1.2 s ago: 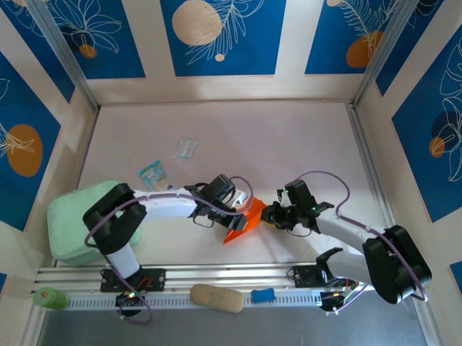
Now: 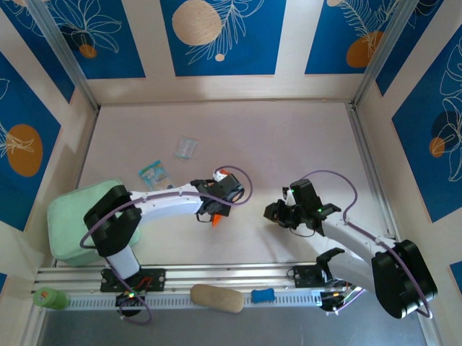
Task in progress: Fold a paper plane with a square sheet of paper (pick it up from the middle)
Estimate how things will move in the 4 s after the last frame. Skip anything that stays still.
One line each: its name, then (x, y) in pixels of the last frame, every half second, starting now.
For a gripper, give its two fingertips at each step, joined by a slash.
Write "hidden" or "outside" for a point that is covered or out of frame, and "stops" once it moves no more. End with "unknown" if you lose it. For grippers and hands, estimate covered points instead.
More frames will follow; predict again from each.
robot's left gripper: (218, 204)/(218, 204) (215, 204)/(217, 204) (215, 208)/(218, 208) (217, 206)/(222, 207) (218, 204)/(228, 203) (214, 195)/(227, 193) (152, 175)/(175, 172) (139, 172)/(163, 175) (135, 168)/(160, 170)
robot's right gripper: (265, 215)/(269, 217) (260, 215)/(264, 217) (258, 213)/(262, 215) (259, 211)/(263, 213) (265, 204)/(270, 206) (278, 181)/(287, 184) (303, 166)/(317, 168) (297, 166)/(311, 165) (293, 163)/(317, 162)

